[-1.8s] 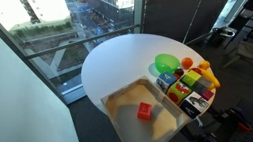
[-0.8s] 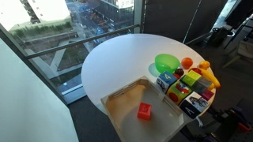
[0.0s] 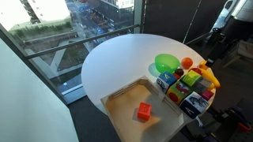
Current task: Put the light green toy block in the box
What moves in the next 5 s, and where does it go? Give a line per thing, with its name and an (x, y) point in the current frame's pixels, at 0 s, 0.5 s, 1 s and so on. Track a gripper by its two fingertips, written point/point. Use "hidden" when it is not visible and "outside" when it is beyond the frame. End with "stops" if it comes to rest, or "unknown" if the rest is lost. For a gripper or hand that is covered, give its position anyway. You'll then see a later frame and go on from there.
light green toy block: (192, 78) (192, 78) (192, 78) (192, 78) (192, 78) (192, 78) (191, 77) (187, 69) (179, 69) (169, 78) (164, 87)
gripper: (220, 59)/(208, 67) (216, 65)/(205, 73) (210, 67)/(199, 74) (205, 67)/(194, 75) (202, 69)/(191, 77) (200, 71)/(189, 79) (197, 73)/(190, 78) (193, 66)/(187, 70) (184, 63)/(178, 68) (175, 73)/(169, 78) (180, 71)/(169, 80)

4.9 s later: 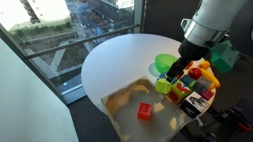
light green toy block: (164, 86) (164, 88) (164, 88) (164, 88) (164, 88) (164, 88) (164, 88) (164, 88) (164, 89) (164, 89) (161, 92)
gripper: (179, 72)/(169, 81) (181, 66)/(170, 76) (188, 63)/(176, 72) (195, 61)/(183, 70) (193, 62)/(182, 72) (190, 67)/(178, 76) (188, 69)/(177, 79) (185, 71)/(174, 81) (183, 72)/(172, 82) (181, 73)/(170, 83) (178, 75)/(168, 85)

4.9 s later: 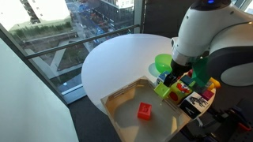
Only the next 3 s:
light green toy block: (162, 91) (156, 98) (156, 99) stops
gripper: (179, 74)/(168, 85) (176, 77)/(166, 88) (177, 76)/(166, 87) (192, 69)/(180, 80) (214, 63)/(201, 74) (236, 55)/(224, 67) (244, 43)/(236, 54)

